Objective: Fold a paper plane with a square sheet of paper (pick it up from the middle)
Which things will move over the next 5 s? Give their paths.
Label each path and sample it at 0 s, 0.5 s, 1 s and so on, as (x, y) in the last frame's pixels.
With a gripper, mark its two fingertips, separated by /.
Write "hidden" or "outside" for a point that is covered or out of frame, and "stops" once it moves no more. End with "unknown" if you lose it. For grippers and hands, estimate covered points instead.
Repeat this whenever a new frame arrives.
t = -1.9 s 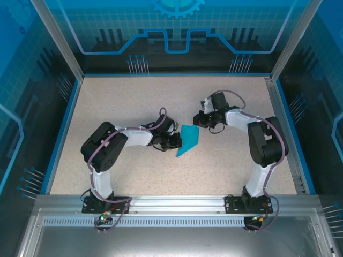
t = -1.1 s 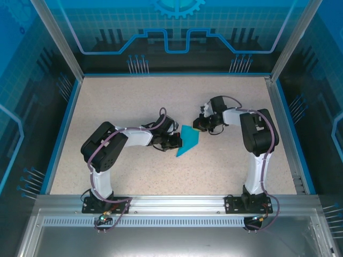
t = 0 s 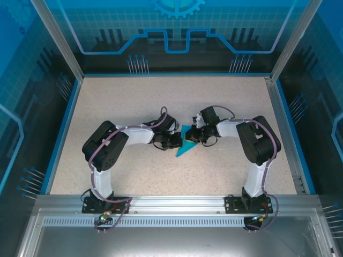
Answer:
robot's left gripper: (181, 146)/(181, 146) (182, 142)/(184, 141) (183, 146)/(185, 145) (182, 149)/(184, 149) (181, 151)/(183, 150) (181, 152)/(182, 151) (181, 152)/(182, 151) (179, 156)/(181, 155) (179, 156)/(180, 156) (177, 158)/(178, 158) (176, 157)/(177, 157)

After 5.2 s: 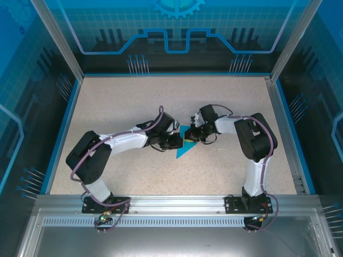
robot's left gripper: (181, 146)/(182, 146) (183, 147)/(183, 147) (182, 149)/(182, 149) (177, 158)/(177, 158) (179, 151)/(179, 151) stops
robot's right gripper: (184, 140)/(184, 140) (184, 140)/(184, 140) (184, 140)/(184, 140) (184, 140)/(184, 140) (184, 140)/(184, 140) (184, 140)/(184, 140) (182, 145)/(182, 145) (182, 147)/(182, 147) (182, 147)/(182, 147) (182, 144)/(182, 144) (190, 132)/(190, 132)

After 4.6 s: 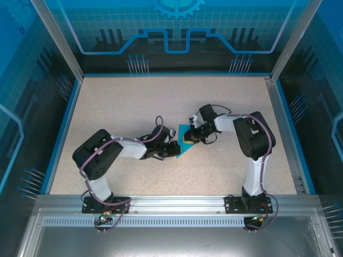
turquoise folded paper: (186, 138) (186, 138) (186, 138) (185, 138) (185, 138) (185, 138) (183, 129) (181, 120) (180, 119) (175, 117) (155, 122)
robot's left gripper: (180, 152)/(180, 152) (180, 152)/(180, 152) (179, 152)/(180, 152) (172, 138)/(179, 136) (158, 138)/(170, 132) (155, 139)/(167, 131) (169, 131)/(175, 123) (176, 125)/(178, 121) (176, 124)/(176, 124) (173, 122)/(174, 122) (151, 127)/(152, 128)
robot's right gripper: (184, 141)/(184, 141) (190, 131)/(190, 131) (198, 120)/(199, 120) (190, 126)/(196, 129) (184, 133)/(189, 136) (182, 133)/(182, 134) (180, 114)/(180, 114) (179, 114)/(179, 114) (180, 114)/(182, 117) (196, 113)/(209, 119) (205, 120)/(221, 127)

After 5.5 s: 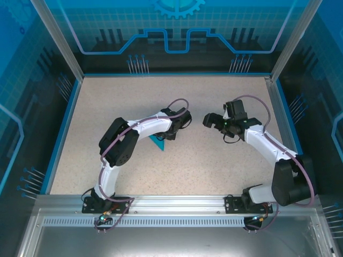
turquoise folded paper: (160, 131) (160, 131) (160, 132) (163, 133) (174, 137) (176, 137) stops
robot's left gripper: (157, 133)/(164, 135) (148, 124)/(162, 120) (127, 136)/(139, 125) (126, 134)/(138, 122) (129, 133)/(140, 121) (138, 134)/(150, 123) (144, 136)/(155, 126) (151, 139)/(162, 129) (162, 145)/(172, 136) (168, 143)/(175, 136) (169, 143)/(176, 137)
robot's right gripper: (206, 122)/(221, 129) (185, 127)/(201, 130) (149, 136)/(160, 136) (151, 143)/(162, 142) (173, 150)/(183, 146) (171, 143)/(182, 143) (172, 139)/(182, 140) (173, 139)/(183, 141) (176, 137)/(183, 141) (179, 138)/(183, 140) (180, 138)/(183, 140)

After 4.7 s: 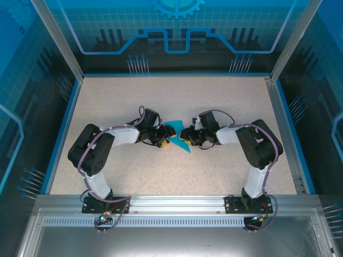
turquoise folded paper: (176, 134) (176, 134) (177, 134) (177, 133) (176, 132) (176, 132) (176, 134) (178, 135) (180, 135) (182, 135) (183, 136)
robot's left gripper: (169, 142)/(175, 136) (171, 141)/(176, 136) (174, 137)/(175, 136) (173, 138)/(173, 138) (172, 136)/(173, 136) (172, 136)/(173, 136) (172, 138)/(172, 137) (172, 138)/(173, 137) (165, 135)/(171, 129) (166, 135)/(174, 128) (173, 133)/(179, 128)
robot's right gripper: (180, 138)/(183, 140) (180, 138)/(183, 140) (180, 137)/(186, 139) (178, 139)/(185, 134) (175, 148)/(180, 141) (175, 143)/(178, 139) (172, 144)/(178, 137) (175, 140)/(176, 138) (181, 140)/(181, 140) (182, 137)/(182, 137) (184, 137)/(184, 137)

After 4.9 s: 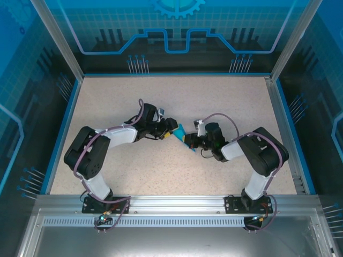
robot's left gripper: (172, 133)/(178, 127) (175, 135)/(181, 131) (180, 133)/(186, 129) (182, 133)/(187, 130) (182, 132)/(187, 129) (182, 131)/(186, 128) (182, 132)/(185, 129) (182, 132)/(185, 129) (181, 131)/(185, 128) (171, 132)/(177, 128) (171, 133)/(176, 129)

